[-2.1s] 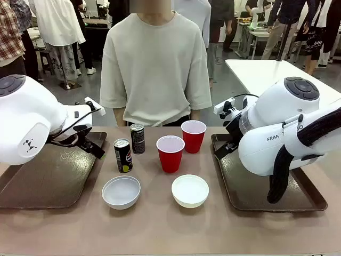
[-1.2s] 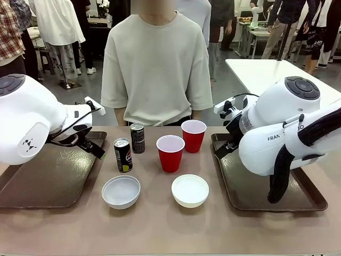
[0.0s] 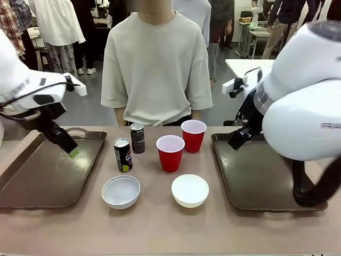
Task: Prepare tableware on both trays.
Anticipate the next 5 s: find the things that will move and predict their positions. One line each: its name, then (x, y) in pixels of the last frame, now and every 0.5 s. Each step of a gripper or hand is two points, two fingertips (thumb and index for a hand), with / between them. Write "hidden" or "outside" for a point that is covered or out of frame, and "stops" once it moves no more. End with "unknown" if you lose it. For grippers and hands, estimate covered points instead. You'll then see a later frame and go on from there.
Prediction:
red plastic cup: (170, 153) (170, 153) (170, 153) (170, 153) (170, 153) (170, 153) (170, 153) (170, 153) (170, 153) (165, 117) (154, 42)
hand on the right: outside outside outside outside outside outside outside (164, 115)/(170, 125) (156, 147)/(187, 150) (151, 119)/(179, 119) (140, 53)/(169, 51)
robot's left gripper: (78, 153)/(59, 138) (76, 153)/(58, 140) (62, 118)/(58, 127) (30, 112)/(28, 130) (26, 121)/(22, 139) (26, 122)/(22, 140) (26, 122)/(22, 141) (26, 122)/(22, 141) (31, 123)/(24, 140) (79, 144)/(55, 147) (100, 185)/(76, 178)
robot's right gripper: (253, 134)/(232, 148) (251, 136)/(230, 149) (257, 121)/(248, 111) (288, 130)/(282, 111) (287, 139)/(278, 121) stops

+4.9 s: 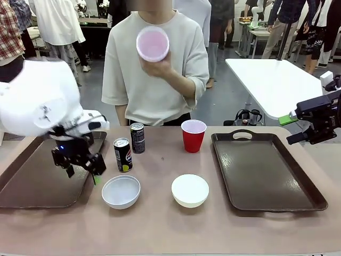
red plastic cup: (153, 44) (156, 31) (167, 50) (266, 141) (267, 146) stops
black Pepsi can: (123, 155) (123, 155) (123, 155) (123, 155) (123, 155) (123, 155) (123, 155) (123, 155) (123, 155) (127, 139) (142, 71)
pale grey bowl: (121, 192) (121, 192) (121, 192) (121, 192) (120, 191) (116, 175) (112, 158) (95, 149) (48, 138) (35, 149) (37, 154)
hand on the left: outside outside outside outside outside outside outside (118, 127)/(115, 134) (118, 130)/(112, 139) (138, 136)/(127, 143) (154, 72)/(151, 78)
hand on the right: (140, 56)/(168, 53) (142, 39)/(172, 41) (157, 54)/(173, 55) (251, 141)/(270, 133) (246, 140)/(269, 127) outside outside outside outside outside outside
robot's left gripper: (96, 180)/(71, 174) (101, 185)/(77, 178) (111, 187)/(87, 181) (115, 188)/(99, 184) (114, 187)/(108, 186) (109, 185)/(108, 185) (97, 158)/(96, 158) (84, 151)/(83, 151) (31, 136)/(30, 136) (20, 152)/(19, 152) (21, 152)/(20, 152)

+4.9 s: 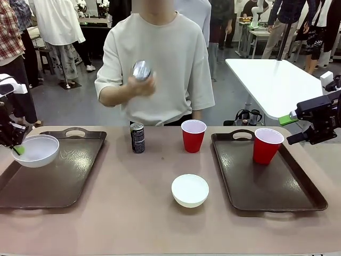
black Pepsi can: (142, 73) (143, 62) (88, 119) (63, 143) (61, 146) stops
pale grey bowl: (35, 151) (47, 164) (48, 168) (35, 166) (36, 166) (55, 172) (61, 174) stops
hand on the left: (154, 74)/(151, 81) (152, 63)/(154, 66) (97, 117)/(84, 119) (76, 140)/(50, 144) outside outside outside outside outside outside outside
hand on the right: outside outside outside outside outside outside outside outside outside (184, 113)/(188, 120) (165, 120)/(166, 128)
robot's left gripper: (21, 152)/(19, 152) (32, 163)/(31, 163) (38, 173)/(36, 173) (16, 165)/(14, 165) (17, 166)/(16, 166) (41, 171)/(40, 171) (59, 171)/(35, 171) (52, 172)/(34, 171) (51, 167)/(29, 167) (43, 130)/(37, 146) (10, 112)/(10, 136)

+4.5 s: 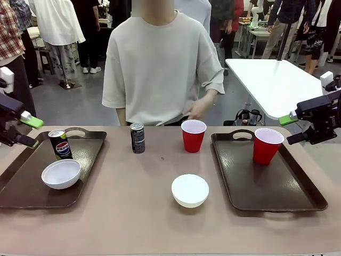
black Pepsi can: (137, 138) (138, 138) (138, 138) (142, 93) (151, 54) (154, 58) (214, 118) (226, 126) (232, 141) hidden hidden
hand on the right: (184, 113)/(188, 120) (165, 120)/(166, 128) (147, 127)/(144, 136) (138, 95)/(147, 93) (141, 58)/(160, 52) (145, 60)/(148, 60) (207, 115)/(218, 114) (218, 122)/(233, 118) (225, 141)/(239, 133) (229, 130)/(239, 124) (230, 118)/(239, 114)
robot's left gripper: (43, 130)/(37, 146) (10, 112)/(10, 136) (17, 113)/(16, 137) stops
robot's right gripper: (288, 141)/(280, 123) (288, 141)/(280, 123) (286, 140)/(275, 123) (251, 143)/(228, 138) (239, 154)/(216, 149) (231, 168)/(207, 165) (222, 178)/(197, 176) (245, 171)/(215, 171) (249, 175)/(218, 174) (249, 176)/(218, 176) (236, 187)/(208, 187)

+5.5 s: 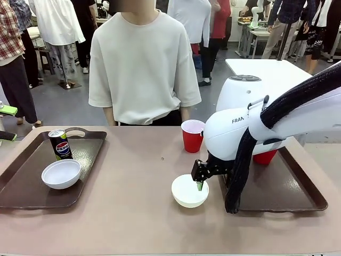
red plastic cup: (193, 136) (193, 136) (193, 136) (193, 136) (193, 136) (193, 136) (193, 136) (186, 129) (157, 96) (142, 84) (103, 111)
white bowl: (190, 191) (191, 191) (192, 190) (197, 186) (220, 175) (244, 165) (264, 163) (260, 164) (252, 166) (247, 167) (246, 167)
hand on the left: outside outside outside outside outside (160, 124)/(158, 137) (182, 127)/(183, 141) (178, 124)/(186, 136) (149, 97)/(167, 106) (134, 88)/(155, 95) (111, 110)/(99, 120)
robot's right gripper: (223, 188)/(202, 189) (213, 189)/(203, 190) (208, 189)/(207, 189) (211, 181)/(210, 181) (226, 164)/(225, 164) (248, 158)/(247, 158) (284, 161)/(283, 161) (276, 160)/(275, 160) (262, 166)/(261, 166) (267, 169)/(256, 169) (283, 166)/(254, 165)

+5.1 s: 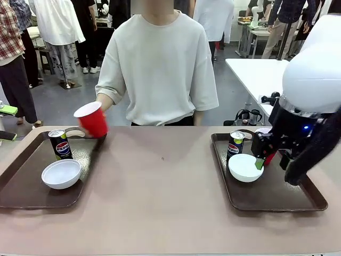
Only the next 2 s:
red plastic cup: (92, 119) (82, 135) stops
hand on the left: (104, 117)/(82, 128) (96, 134)/(69, 138) (60, 102)/(60, 107) outside outside
robot's right gripper: (285, 166)/(256, 166) (293, 165)/(255, 161) (287, 159)/(256, 145) (302, 137)/(293, 100) (309, 136)/(303, 97)

